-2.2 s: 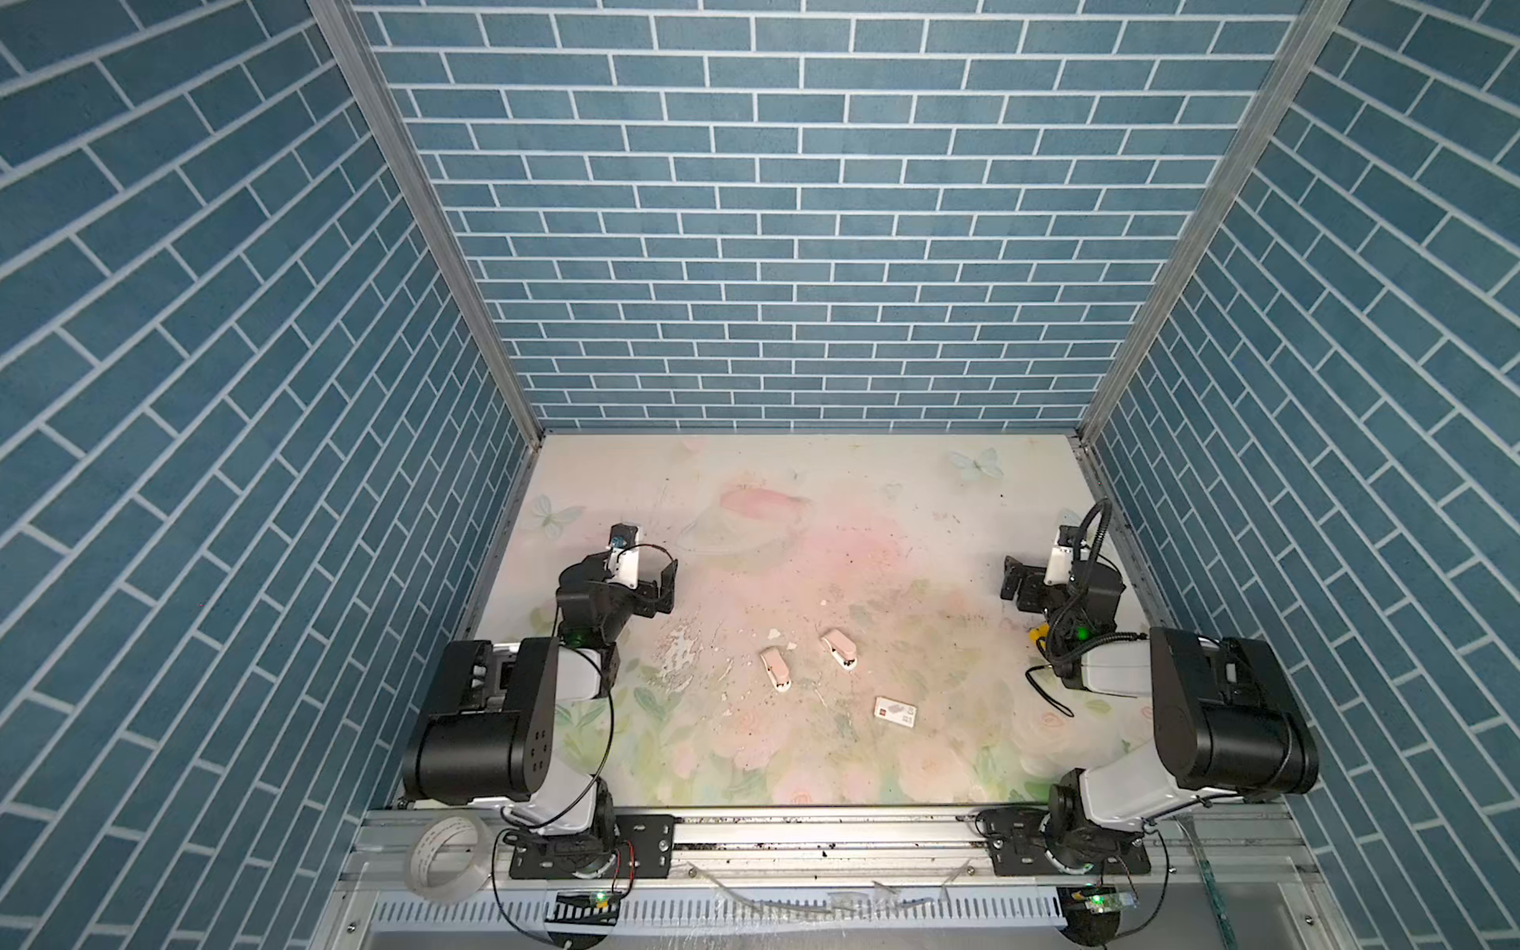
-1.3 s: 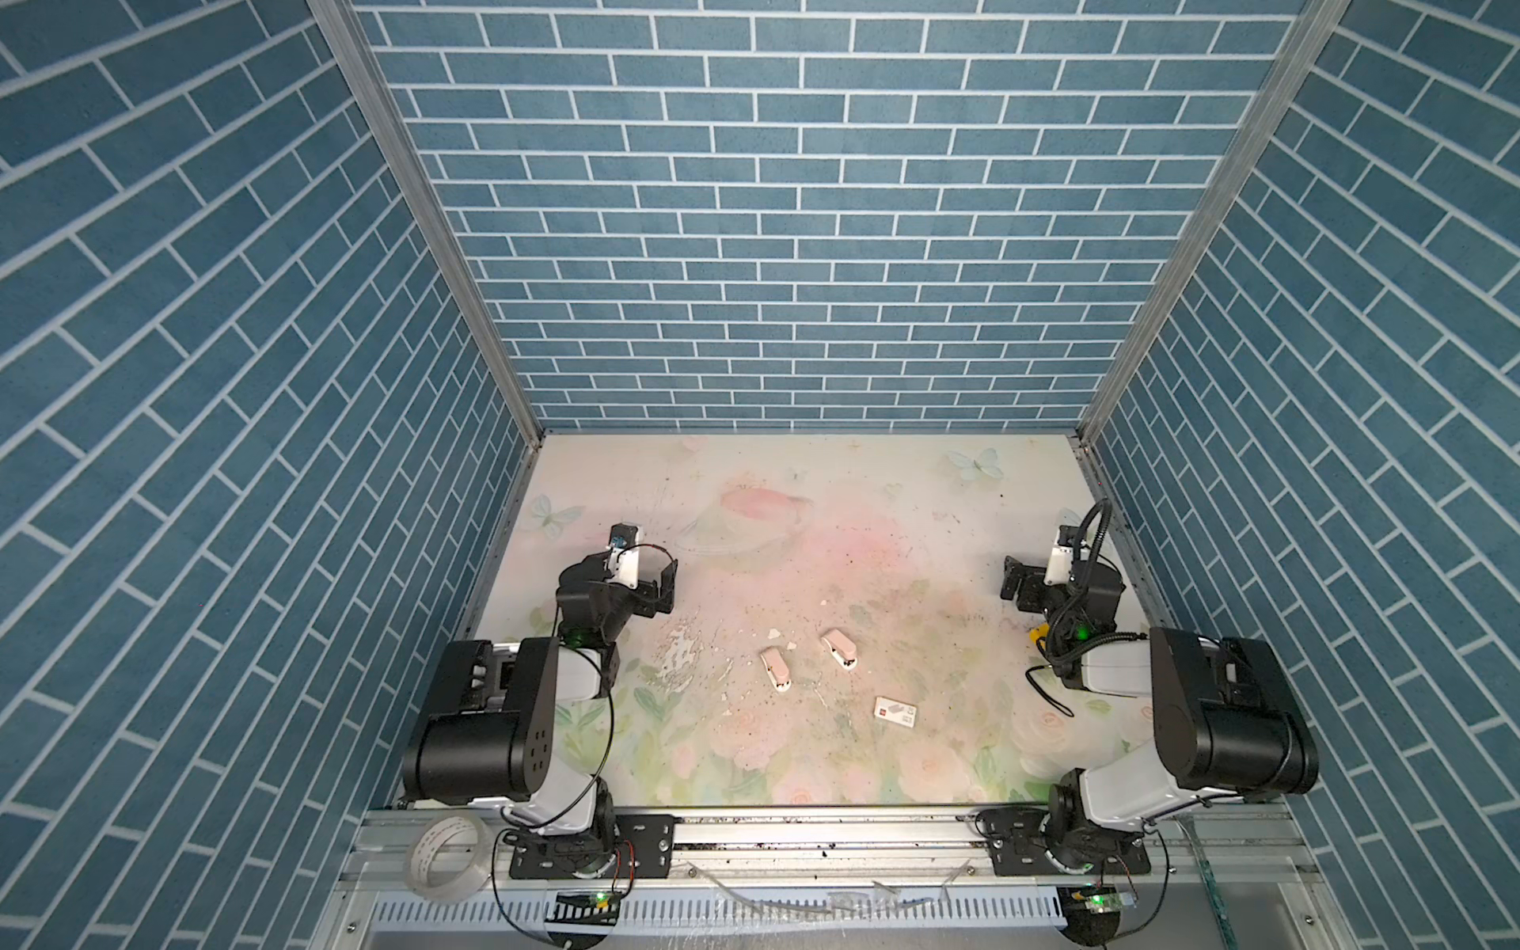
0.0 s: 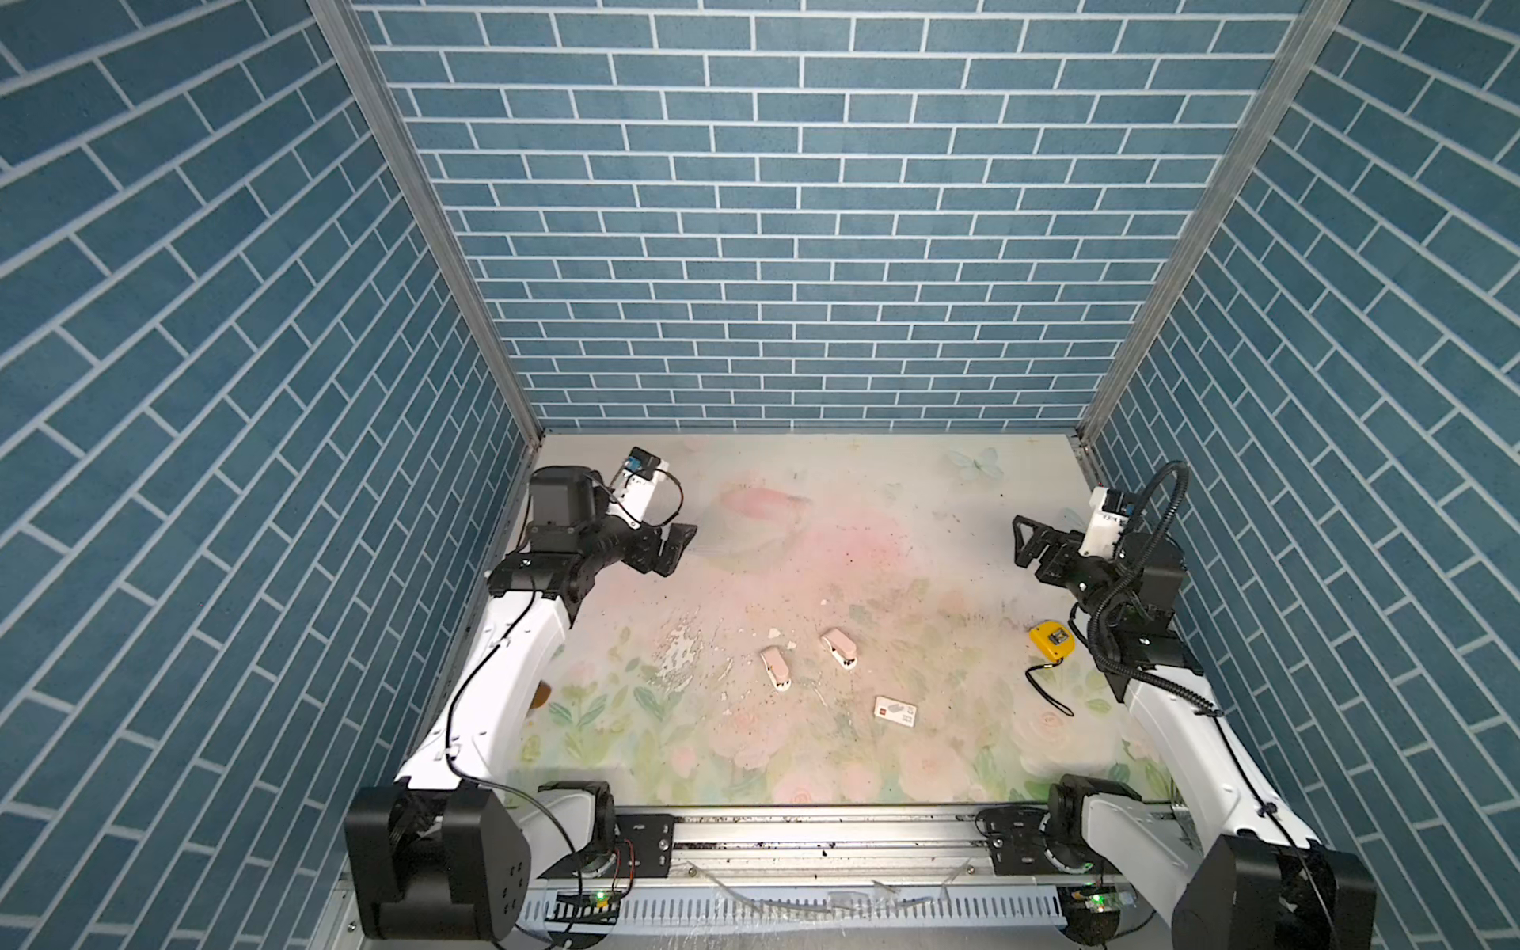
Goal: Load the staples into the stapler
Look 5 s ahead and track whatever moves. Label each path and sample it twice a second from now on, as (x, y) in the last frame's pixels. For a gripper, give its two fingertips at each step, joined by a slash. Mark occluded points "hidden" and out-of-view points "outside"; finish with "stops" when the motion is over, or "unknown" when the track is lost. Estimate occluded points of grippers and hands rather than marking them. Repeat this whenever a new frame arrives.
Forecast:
robot's left gripper: (641, 501)/(693, 530) (805, 580)/(823, 638) (878, 671)/(880, 724) (890, 694)/(890, 737) (895, 691)/(897, 729) (896, 701)/(898, 726) (896, 694)/(902, 728) (880, 691)/(885, 731) (891, 688)/(896, 727) (885, 695)/(890, 732) (888, 704)/(892, 731)
robot's right gripper: (1018, 519)/(1069, 533) (986, 584)/(1015, 606) (983, 645)/(1004, 667) (989, 645)/(1007, 665) (991, 643)/(1009, 663) (992, 644)/(1010, 663) (988, 649)/(1006, 668) (965, 659)/(978, 678) (942, 672)/(955, 691) (928, 676)/(940, 694) (920, 686)/(931, 703)

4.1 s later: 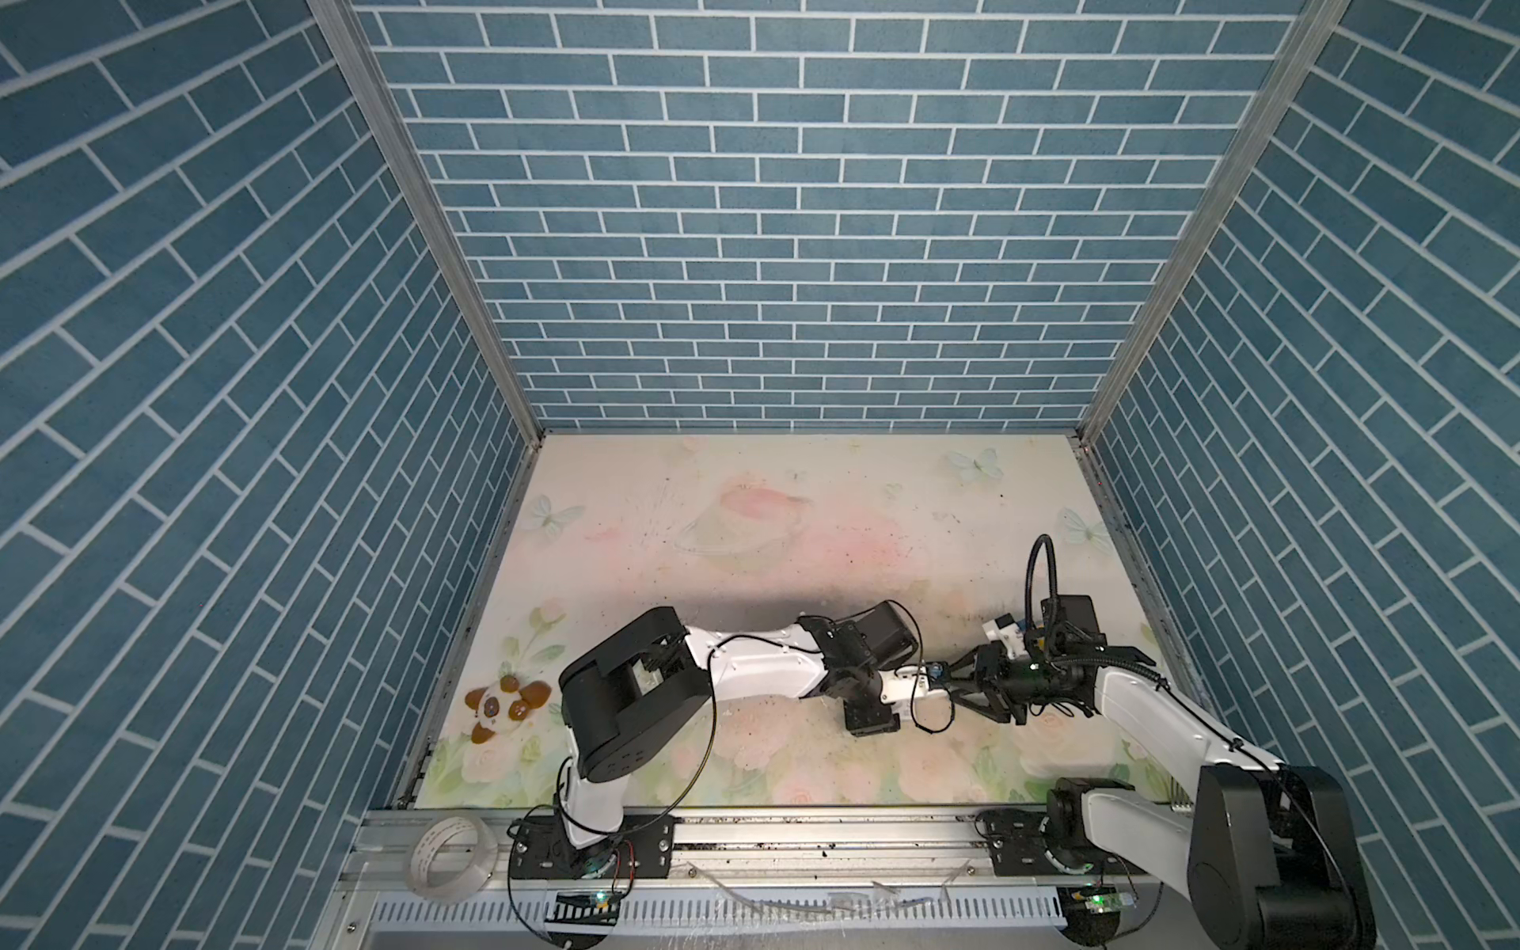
robot's left gripper: (888, 690)/(893, 729) (887, 697)/(892, 731) (889, 704)/(893, 731) (889, 702)/(892, 725) (888, 702)/(892, 724) (890, 702)/(894, 724) (889, 698)/(893, 733) (872, 697)/(876, 723) (871, 706)/(873, 723) (866, 708)/(868, 724) (856, 709)/(857, 725)
robot's right gripper: (938, 676)/(950, 695) (927, 680)/(938, 697) (918, 688)/(929, 705) (911, 696)/(922, 710) (905, 694)/(914, 707) stops

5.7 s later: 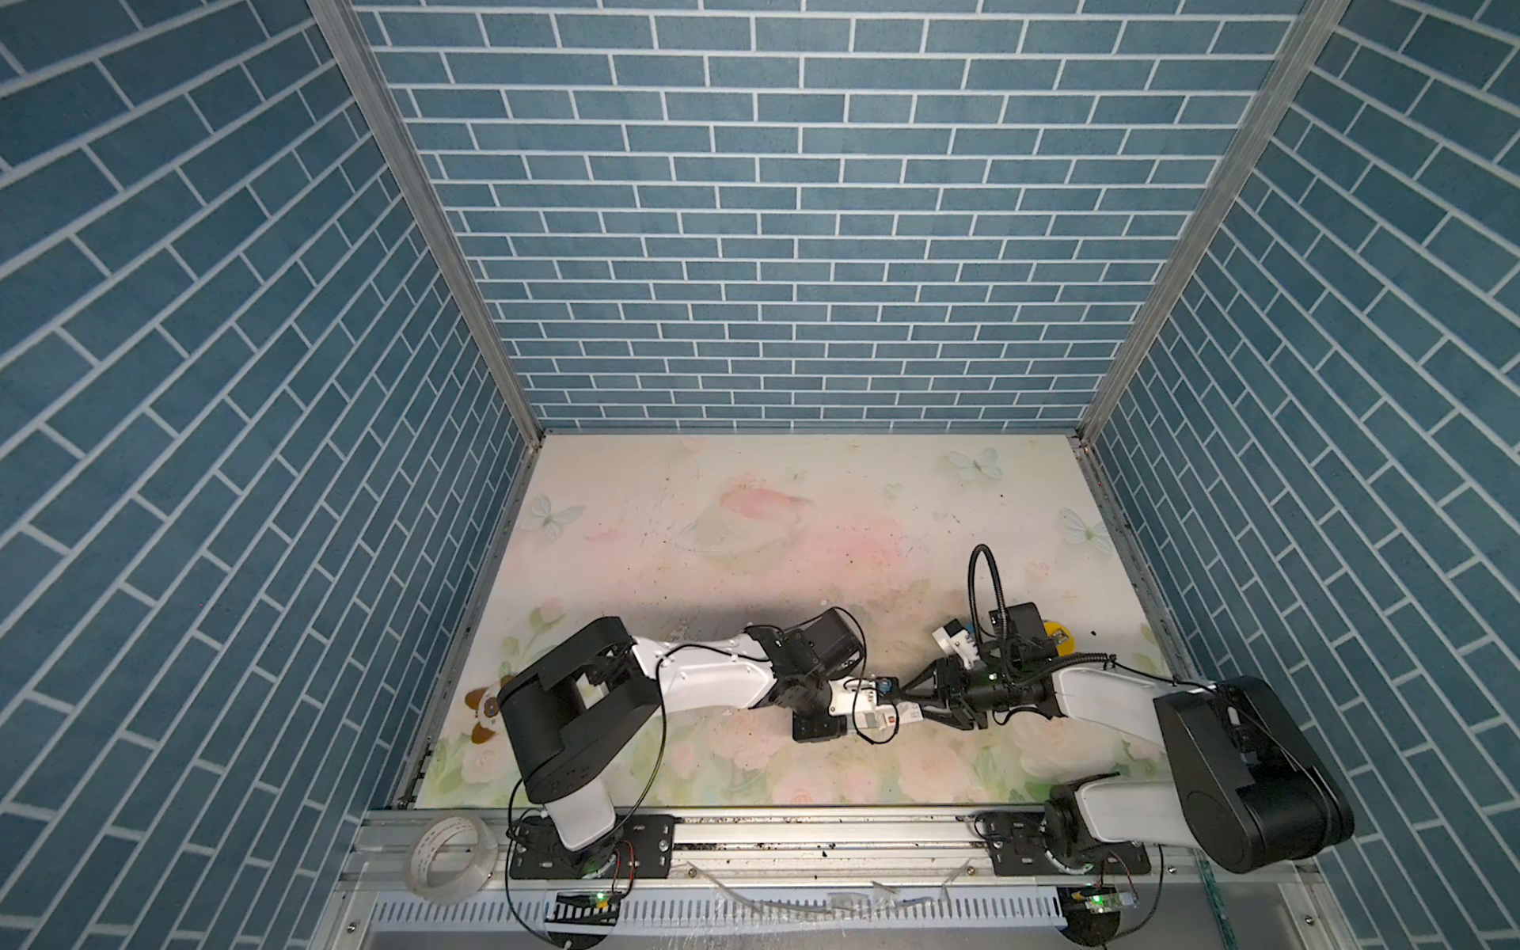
robot's left gripper: (841, 710)/(841, 733) (836, 706)/(837, 738) (840, 697)/(842, 734) (847, 676)/(851, 721) (839, 597)/(838, 644) (848, 608)/(841, 649) (849, 626)/(839, 662) (850, 636)/(840, 666) (845, 645)/(838, 665) stops
robot's right gripper: (900, 696)/(913, 710) (906, 689)/(924, 706) (909, 689)/(928, 706) (923, 685)/(946, 698) (937, 639)/(958, 647) (947, 636)/(969, 643) stops

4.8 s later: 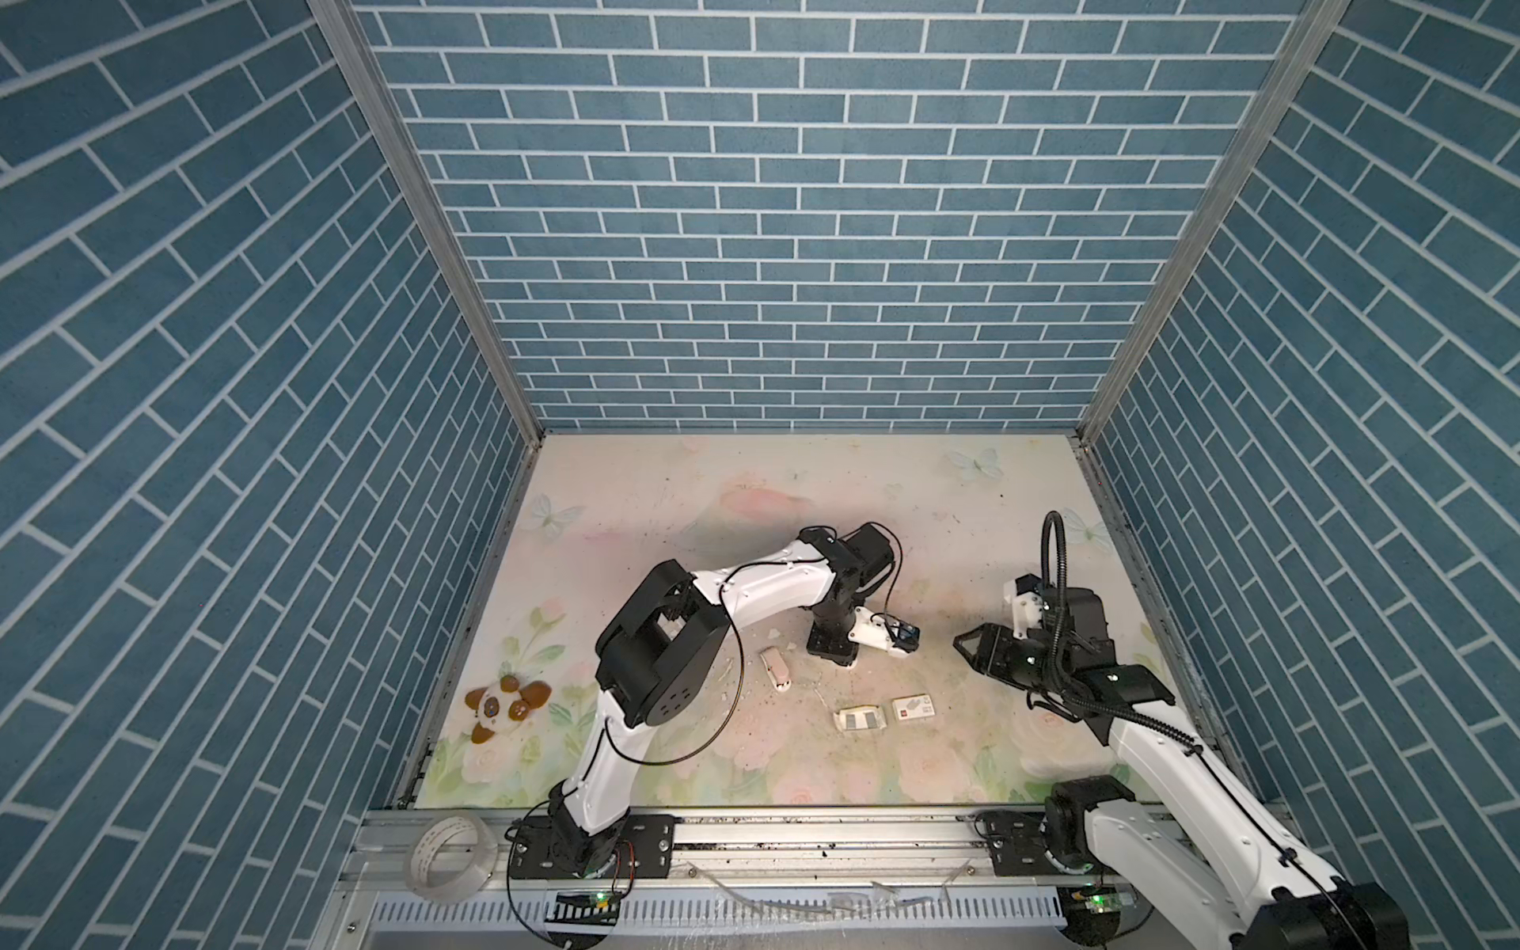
pink mini stapler: (838, 651) (838, 653) (848, 639) (858, 629) (866, 627) (871, 628) (873, 628) (874, 627) (879, 622) (884, 615) (886, 607)
robot's left gripper: (847, 647)/(843, 665) (847, 649)/(844, 662) (852, 630)/(851, 644) (866, 616)/(866, 630) (876, 612)/(877, 627) (878, 614)/(879, 629) (878, 615)/(879, 630) (882, 611)/(883, 626) (889, 606)/(891, 621) (902, 589)/(906, 604) (876, 571)/(881, 584)
robot's right gripper: (956, 641)/(976, 651) (955, 644)/(975, 653) (933, 653)/(950, 662) (911, 626)/(922, 635) (895, 622)/(903, 629) (893, 622)/(901, 628) (891, 624)/(897, 628) (889, 626)/(893, 630) (885, 628)/(890, 631) (877, 630)/(882, 635) (893, 632)/(905, 636)

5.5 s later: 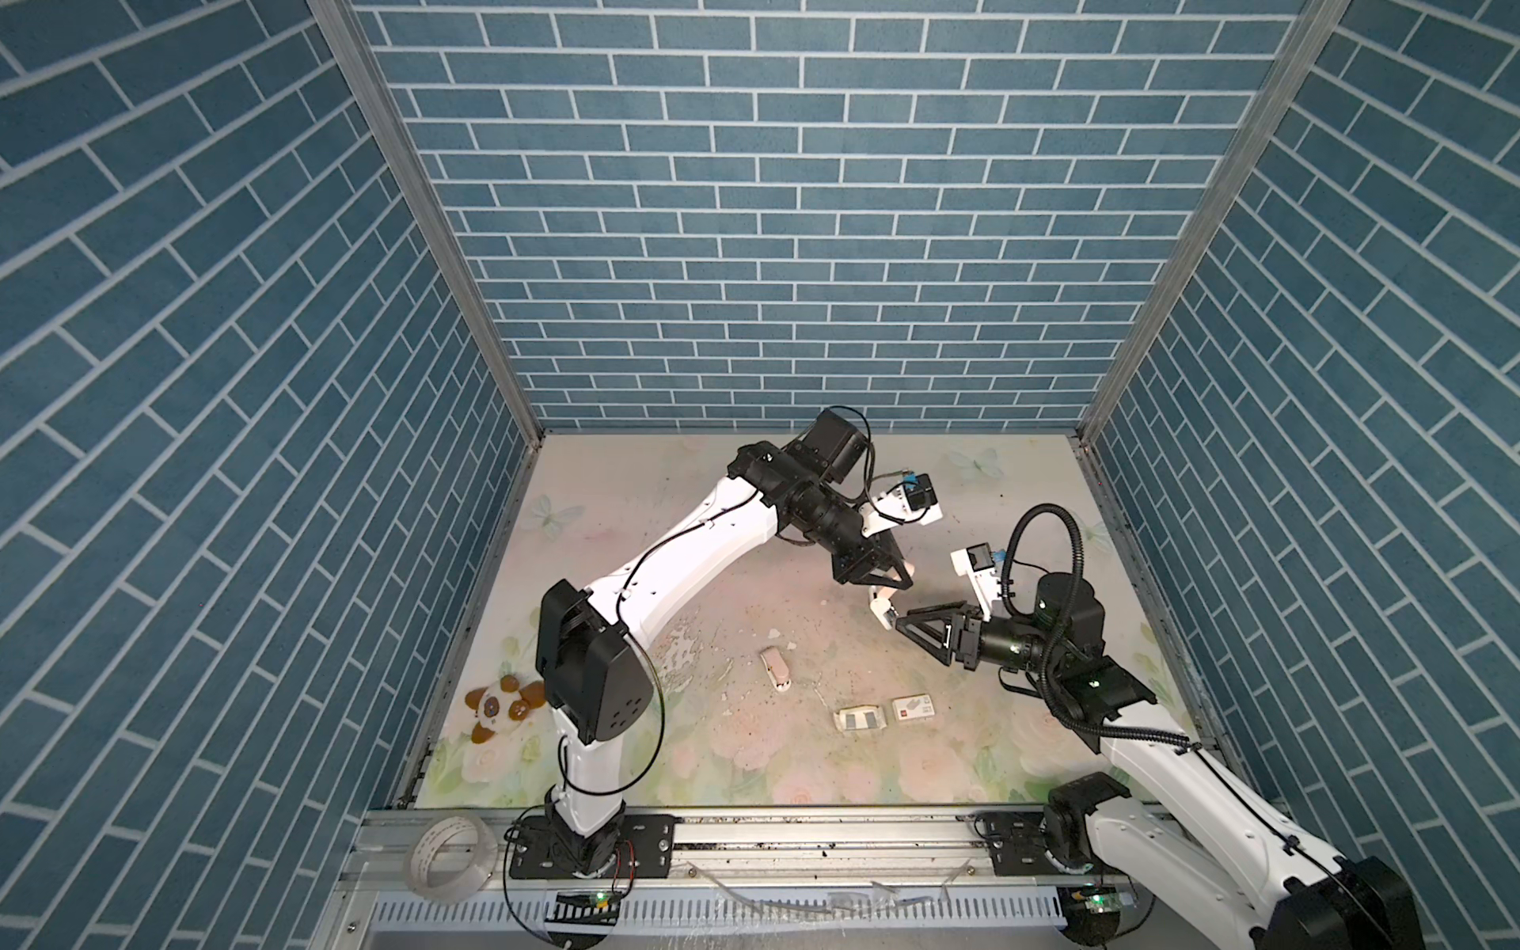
robot's left gripper: (905, 572)/(908, 584) (914, 585)/(916, 594) (917, 585)/(919, 594) (915, 579)/(919, 592) (865, 532)/(881, 566) (780, 551)/(804, 602) (775, 545)/(800, 600) (784, 549)/(808, 605) (786, 563)/(802, 622) (779, 592)/(781, 649) (792, 624)/(780, 671)
robot's right gripper: (897, 623)/(907, 616) (892, 617)/(897, 607) (881, 612)/(882, 604) (877, 608)/(879, 602) (878, 596)/(883, 593) (888, 595)/(900, 595) (889, 606)/(904, 604) (890, 613)/(908, 610) (884, 616)/(920, 610) (896, 622)/(930, 617) (931, 655)/(959, 656)

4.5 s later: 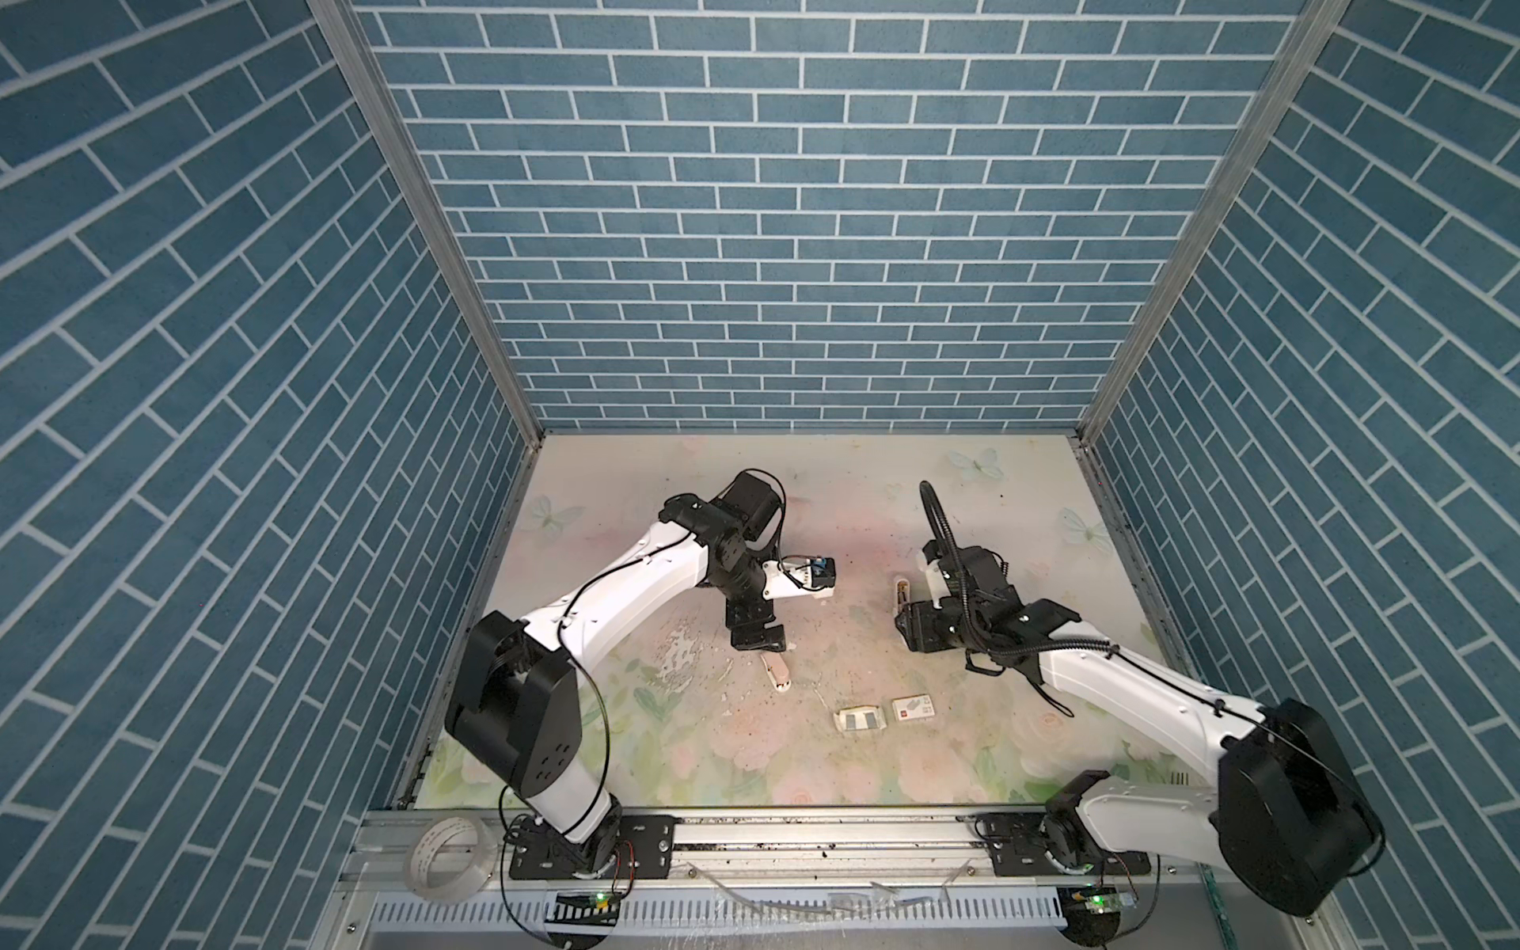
pink mini stapler: (777, 670) (777, 670) (777, 670) (774, 672) (773, 674) (771, 675) (774, 670) (795, 647) (818, 628) stops
robot's left gripper: (779, 592)/(781, 649) (792, 624)/(780, 672) (784, 656)/(769, 693) (785, 658)/(774, 684) (786, 664)/(778, 685) (785, 667)/(778, 686) (782, 668)/(778, 681) (810, 629)/(808, 644) (831, 614)/(831, 629) stops
robot's right gripper: (896, 622)/(930, 617) (931, 655)/(959, 656) (932, 664)/(959, 667) (931, 661)/(957, 664) (931, 661)/(956, 664) (931, 659)/(955, 662) (931, 657)/(953, 660) (907, 650)/(928, 651) (862, 625)/(878, 627) (851, 627)/(866, 629) (850, 627)/(864, 629)

